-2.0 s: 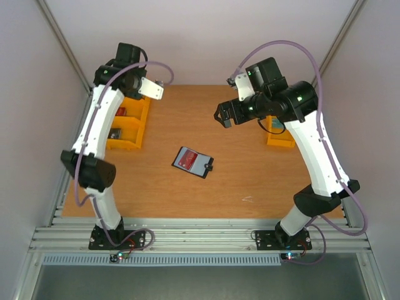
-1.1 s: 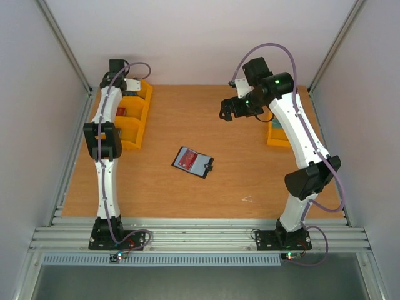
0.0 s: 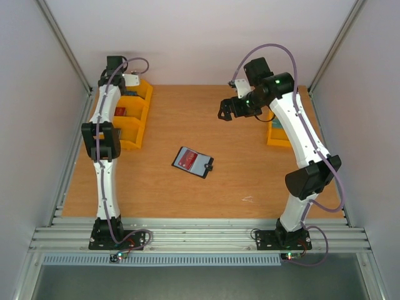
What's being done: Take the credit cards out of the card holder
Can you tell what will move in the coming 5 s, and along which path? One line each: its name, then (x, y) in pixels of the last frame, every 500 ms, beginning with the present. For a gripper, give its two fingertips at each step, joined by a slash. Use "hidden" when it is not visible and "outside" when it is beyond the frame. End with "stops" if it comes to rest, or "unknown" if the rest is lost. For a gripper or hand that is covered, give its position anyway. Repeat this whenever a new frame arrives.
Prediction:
black card holder: (193, 163) (193, 163) (193, 163) (193, 161) (193, 160) (193, 157) (192, 139) (193, 132) stops
red credit card: (188, 159) (188, 159) (188, 159) (186, 158) (185, 157) (185, 155) (184, 137) (184, 129) (186, 127) (189, 128) (191, 129)
robot's left gripper: (114, 71)/(117, 88) (106, 52)/(124, 72) (160, 133)/(175, 136) (163, 158)/(177, 155) (173, 160)/(185, 157) (183, 160)/(184, 160) (184, 143)/(185, 143) (183, 137)/(185, 137) (182, 136)/(184, 135) (182, 135)/(183, 135) (185, 138)/(185, 138)
robot's right gripper: (221, 120)/(239, 109) (219, 121)/(237, 116) (198, 148)/(210, 149) (193, 160)/(199, 162) (188, 158)/(192, 160) (188, 155)/(189, 156) (188, 137)/(189, 137) (188, 129)/(188, 129) (192, 128)/(192, 128) (195, 128)/(195, 128) (194, 127)/(195, 127)

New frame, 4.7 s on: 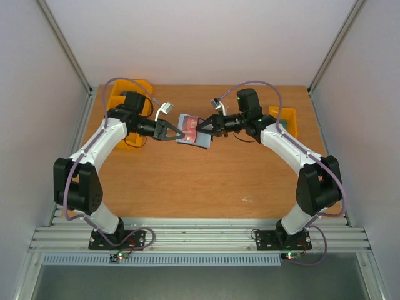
black card holder: (194, 131) (195, 132) (196, 130) (196, 128) (196, 128) (193, 129) (192, 129) (191, 143) (193, 158) stops
red credit card: (190, 129) (191, 129) (192, 127) (192, 126) (194, 127) (195, 128) (208, 126) (220, 123) (223, 118) (221, 106) (201, 99)
robot's left gripper: (183, 136)/(183, 135) (185, 137)/(186, 137) (185, 132)/(185, 132) (185, 133)/(186, 133) (185, 134)/(185, 134) (186, 134)/(186, 134) (184, 134)/(184, 134) (182, 144)/(182, 144) (173, 154)/(184, 149) (174, 103)/(187, 121) (187, 102)/(183, 128)
robot's right gripper: (197, 129)/(197, 129) (193, 129)/(194, 128) (201, 129)/(204, 126) (199, 129)/(201, 127) (196, 129)/(196, 129) (201, 130)/(201, 130) (212, 128)/(212, 128) (226, 124)/(226, 124) (227, 120)/(227, 120) (227, 106)/(227, 106) (205, 98)/(205, 98)

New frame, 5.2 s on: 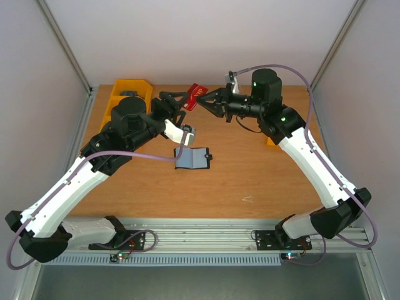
red credit card: (194, 97) (183, 97) (164, 99) hidden hidden hidden hidden hidden (119, 111) stops
robot's left gripper: (187, 95)/(185, 112) (183, 104)/(183, 104) (163, 100)/(163, 101) (129, 102)/(129, 103) (112, 102)/(112, 103) (112, 98)/(112, 99) (114, 100)/(114, 100) (114, 103)/(114, 104) (115, 106)/(115, 106) (112, 106)/(112, 111) (110, 102)/(111, 114)
robot's right gripper: (197, 99)/(197, 99) (192, 100)/(195, 102) (222, 90)/(238, 95) (234, 95)/(253, 95) (241, 85)/(260, 87) (239, 84)/(258, 87) stops

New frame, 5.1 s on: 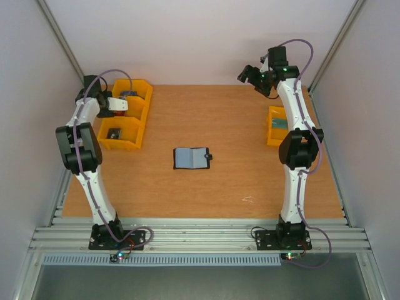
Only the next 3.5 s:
robot's left gripper: (109, 99)/(110, 113) (102, 89)/(106, 107) (86, 73)/(110, 81) (91, 117)/(113, 108) (102, 150)/(124, 144) (106, 148)/(128, 142) (115, 143)/(136, 140) (118, 141)/(140, 140)
robot's right gripper: (238, 82)/(256, 85) (238, 83)/(256, 86) (249, 79)/(271, 78) (278, 113)/(306, 109) (268, 144)/(291, 141) (260, 144)/(282, 139) (257, 143)/(278, 136) (259, 145)/(281, 139)

